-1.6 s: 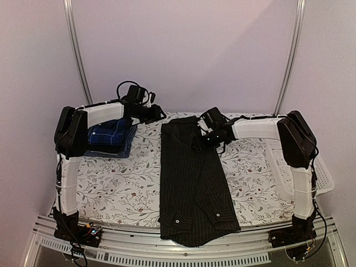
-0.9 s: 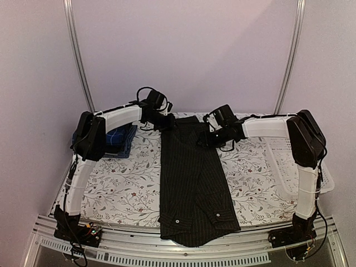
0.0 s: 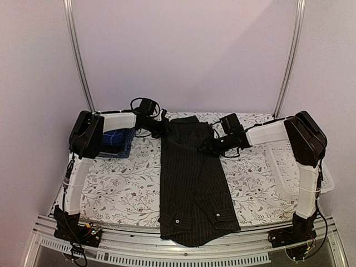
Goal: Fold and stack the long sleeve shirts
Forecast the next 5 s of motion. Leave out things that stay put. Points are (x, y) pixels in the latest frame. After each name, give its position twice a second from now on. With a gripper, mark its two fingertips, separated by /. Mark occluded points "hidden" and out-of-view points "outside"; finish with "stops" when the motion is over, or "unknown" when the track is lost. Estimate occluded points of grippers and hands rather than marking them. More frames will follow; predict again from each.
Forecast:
robot's left gripper: (173, 133)/(173, 133) (171, 128)/(171, 128) (170, 124)/(170, 124) (164, 124)/(168, 122) (158, 120)/(163, 118) (160, 128)/(165, 127) (159, 126)/(159, 126) (150, 125)/(155, 123) (179, 127)/(180, 126) (179, 131)/(180, 130) (182, 126)/(187, 124)
robot's right gripper: (197, 150)/(201, 152) (198, 151)/(200, 152) (200, 152)/(200, 152) (199, 148)/(201, 149) (202, 142)/(208, 144) (196, 139)/(203, 140) (198, 152)/(205, 153) (201, 150)/(208, 150) (210, 150)/(216, 151) (214, 153)/(220, 154) (215, 151)/(221, 152)

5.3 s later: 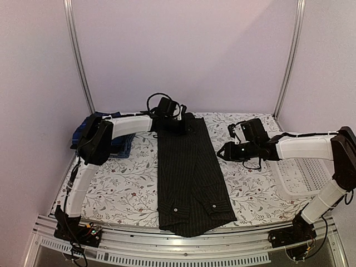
dark pinstriped long sleeve shirt: (190, 181) (190, 181) (190, 181) (190, 181) (190, 180) (187, 172) stops
robot's left gripper: (191, 132)/(195, 131) (194, 144)/(196, 143) (187, 137)/(193, 135) (172, 159)/(178, 157) (168, 180)/(174, 178) (164, 165)/(170, 163) (151, 170)/(157, 168) (143, 190)/(149, 187) (147, 196)/(153, 194) (150, 198)/(155, 197) (155, 199)/(156, 198)
robot's right gripper: (217, 154)/(223, 155) (219, 157)/(225, 158) (221, 163)/(228, 164) (210, 189)/(218, 188) (202, 198)/(209, 197) (194, 190)/(203, 189) (206, 192)/(215, 192) (216, 201)/(224, 202) (215, 202)/(222, 204) (214, 203)/(219, 204) (216, 203)/(216, 203)

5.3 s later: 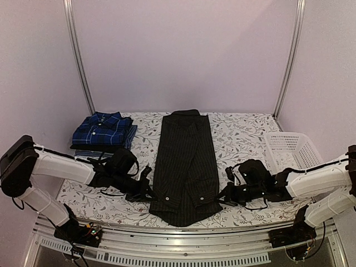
dark pinstriped long sleeve shirt: (186, 170) (185, 163) (185, 150) (185, 155) (185, 163) stops
robot's left gripper: (157, 200)/(157, 200) (162, 184)/(162, 184) (163, 160)/(163, 159) (162, 170)/(162, 170) (160, 180)/(160, 180) (159, 176)/(159, 176) (147, 171)/(157, 163) (151, 184)/(157, 182) (163, 194)/(166, 194) (171, 162)/(174, 161) (161, 153)/(164, 153)
robot's right gripper: (215, 200)/(215, 200) (211, 179)/(211, 179) (206, 156)/(207, 156) (207, 166)/(207, 166) (211, 178)/(211, 178) (212, 171)/(213, 171) (209, 159)/(220, 165) (205, 177)/(210, 177) (199, 191)/(200, 191) (197, 167)/(198, 167) (198, 159)/(201, 159)

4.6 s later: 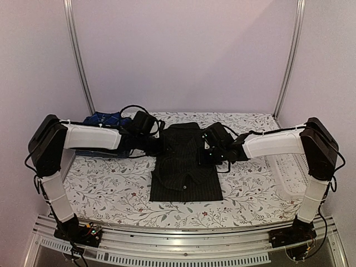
robot's left gripper: (171, 151)/(174, 150) (155, 162)/(158, 161) (159, 195)/(164, 194) (173, 173)/(179, 173) (170, 164)/(176, 163) (168, 164)/(173, 163) (166, 157)/(171, 156) (181, 159)/(189, 159) (189, 173)/(196, 174) (209, 187)/(215, 188) (209, 192)/(214, 193)
robot's right gripper: (197, 160)/(198, 160) (201, 164)/(205, 164) (204, 188)/(208, 187) (204, 186)/(210, 185) (202, 189)/(210, 188) (197, 172)/(204, 172) (193, 153)/(202, 153) (206, 153)/(216, 152) (211, 169)/(219, 168) (209, 162)/(216, 162) (209, 155)/(211, 155)

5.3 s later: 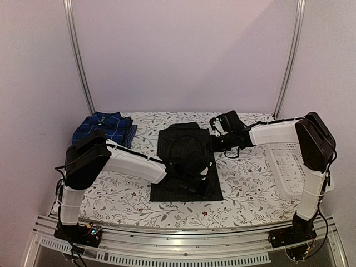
robot's left gripper: (209, 192)/(214, 193) (209, 192)/(214, 193) (209, 192)/(214, 193) (209, 192)/(215, 193) (210, 192)/(215, 194) (210, 192)/(215, 194) (201, 168)/(209, 169) (183, 163)/(190, 163) (182, 171)/(190, 172) (180, 172)/(184, 172) (177, 173)/(179, 173)
robot's right gripper: (207, 147)/(208, 147) (214, 161)/(219, 161) (210, 158)/(215, 158) (211, 162)/(217, 163) (211, 160)/(213, 160) (210, 152)/(212, 152) (210, 147)/(216, 147) (197, 157)/(200, 157) (193, 159)/(197, 160) (192, 165)/(195, 166) (188, 165)/(192, 166)

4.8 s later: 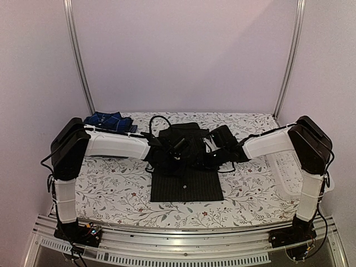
robot's left gripper: (178, 173)/(181, 173) (177, 173)/(179, 172) (171, 161)/(179, 160) (161, 163)/(164, 162) (158, 165)/(159, 164) (156, 162)/(159, 162) (149, 157)/(152, 156) (148, 187)/(152, 186) (148, 197)/(152, 196) (148, 199)/(152, 198) (148, 201)/(153, 200)
robot's right gripper: (190, 166)/(194, 167) (186, 164)/(190, 166) (195, 155)/(201, 157) (176, 156)/(180, 156) (185, 161)/(188, 161) (190, 158)/(197, 157) (205, 157)/(210, 157) (209, 160)/(216, 160) (224, 179)/(231, 179) (222, 194)/(228, 194) (221, 196)/(226, 197)

